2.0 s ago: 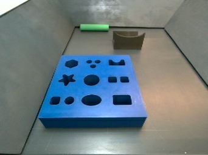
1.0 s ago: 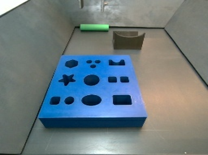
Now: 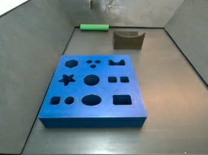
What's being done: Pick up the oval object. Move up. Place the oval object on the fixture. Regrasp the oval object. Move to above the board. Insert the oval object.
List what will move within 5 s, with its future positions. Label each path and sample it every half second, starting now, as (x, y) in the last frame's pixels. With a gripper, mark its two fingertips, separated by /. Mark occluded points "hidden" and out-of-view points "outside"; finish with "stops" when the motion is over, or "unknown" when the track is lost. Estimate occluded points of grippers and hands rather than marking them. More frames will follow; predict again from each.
green oval peg: (94, 28) (94, 28) (94, 28) (94, 28) (93, 30) (92, 31) (92, 31) (92, 31) (93, 28) (92, 21) hidden
gripper: (107, 14)/(92, 10) (108, 20)/(97, 16) (109, 26)/(101, 20) (112, 29)/(107, 23) (108, 31)/(106, 25) (104, 36)/(103, 32) (103, 35)/(103, 32) (104, 36)/(103, 33) (104, 33)/(104, 30) (104, 25)/(103, 22) (105, 15)/(104, 13)

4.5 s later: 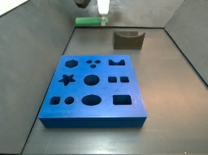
green oval peg: (92, 21) hidden hidden (100, 0) (107, 3) (121, 7) (128, 1) (131, 0) (132, 0) (132, 8) (131, 26)
gripper: (104, 25)/(103, 22) (105, 15)/(104, 13) (104, 3)/(104, 2) (112, 1)/outside (125, 6)/(119, 5) (137, 7)/(127, 7) (137, 3)/(127, 4) (135, 2)/(126, 2) (135, 2)/(125, 3) (133, 20)/(124, 20) (132, 35)/(124, 34)

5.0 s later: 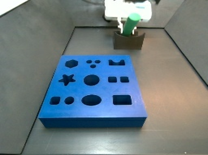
green oval peg: (131, 26) (130, 29) (130, 33) stops
gripper: (132, 35)/(124, 34) (137, 39)/(119, 38) (140, 26)/(121, 25) (140, 18)/(120, 17) (129, 17)/(109, 16) (118, 19)/(98, 18) (112, 31)/(93, 27) (110, 36)/(94, 28) (109, 38)/(97, 25) (107, 38)/(101, 20) (103, 38)/(103, 17)

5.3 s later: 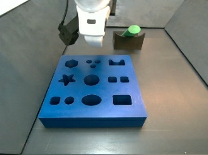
green oval peg: (129, 33) (129, 33) (129, 33) (129, 33) (129, 33) hidden (129, 30) (132, 17) (134, 3) hidden hidden
gripper: (102, 38)/(104, 16) (101, 37)/(103, 16) (104, 37)/(104, 16) (114, 37)/(114, 16) (121, 38)/(122, 16) (127, 38)/(128, 16) (131, 31)/(131, 21) (133, 19)/(133, 8) (136, 3)/outside outside outside

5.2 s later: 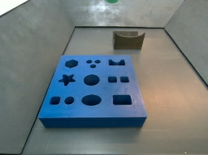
green oval peg: (116, 0) (96, 0) (94, 0) (98, 1) (103, 5) (106, 15) (109, 23) (110, 30) (109, 40) (97, 55) (88, 64)
gripper: outside outside outside outside outside outside outside (120, 3)/(103, 1) (115, 23)/(104, 18) (101, 42)/(93, 34) (85, 52)/(84, 43)

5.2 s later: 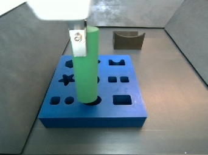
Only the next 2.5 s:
green oval peg: (85, 66) (88, 67) (90, 68) (90, 71) (92, 76) (84, 83)
blue board with shaped holes: (93, 87) (93, 87) (93, 87) (93, 87) (93, 87) (88, 86)
gripper: (82, 55)/(83, 45) (87, 55)/(89, 45) (86, 57)/(89, 48) (86, 60)/(89, 51) (90, 67)/(93, 57) (75, 81)/(81, 70)

